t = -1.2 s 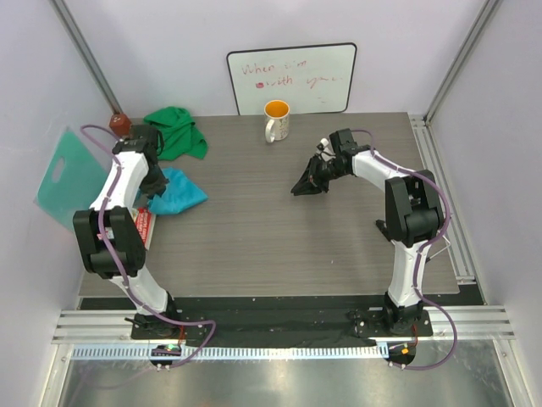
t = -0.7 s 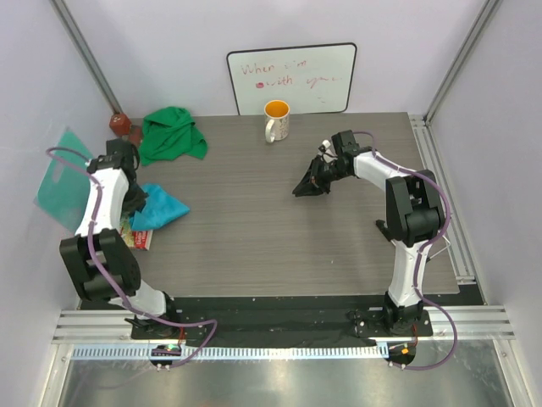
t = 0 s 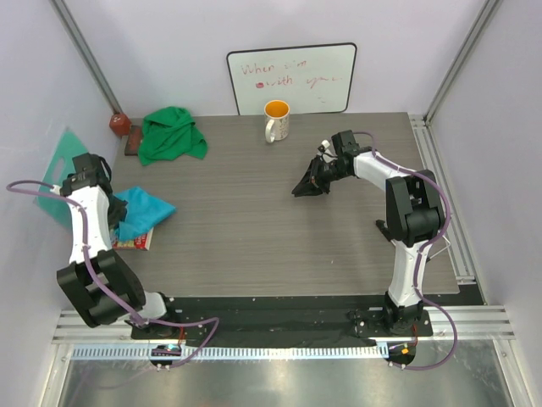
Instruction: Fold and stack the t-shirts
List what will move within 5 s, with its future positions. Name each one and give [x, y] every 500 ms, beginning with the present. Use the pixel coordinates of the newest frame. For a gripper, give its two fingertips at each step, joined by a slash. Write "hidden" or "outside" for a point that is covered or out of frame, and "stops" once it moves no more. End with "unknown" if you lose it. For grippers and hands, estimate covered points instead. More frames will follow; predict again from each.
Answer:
blue folded t-shirt: [141, 213] [139, 222] [141, 230] [140, 228] [134, 222] [126, 218] [123, 220] [125, 225] [122, 231] stops
robot's left gripper: [118, 226]/[120, 224] [119, 245]/[120, 243] [124, 252]/[126, 249] [119, 248]/[120, 246] [110, 238]/[111, 236] [98, 231]/[99, 229] [98, 234]/[98, 231] [98, 240]/[101, 230] [96, 239]/[102, 227] [114, 227]/[121, 215] [137, 222]/[145, 212]

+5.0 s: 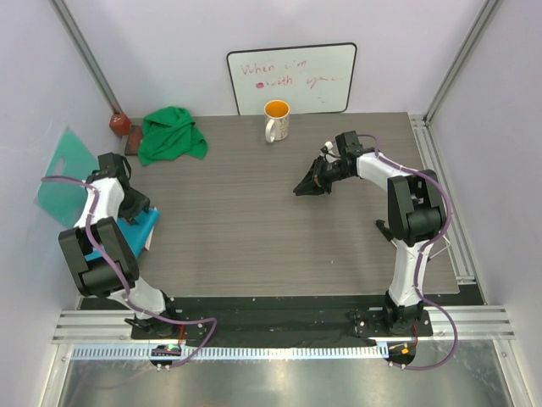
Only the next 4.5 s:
robot's left gripper: [137, 222]/[145, 212] [141, 224]/[149, 214] [136, 208]/[145, 196] [131, 213]/[141, 202] [136, 234]/[145, 226] [133, 230]/[143, 222] [133, 225]/[142, 216] [134, 193]/[145, 181] [231, 196]/[246, 192] [237, 195]/[251, 191]
robot's right gripper: [295, 192]/[296, 194] [295, 191]/[296, 193] [295, 196]/[297, 198] [296, 199]/[298, 201] [296, 199]/[298, 201] [295, 196]/[297, 198] [296, 196]/[297, 198] [295, 196]/[297, 198] [289, 201]/[291, 203] [288, 202]/[290, 204]

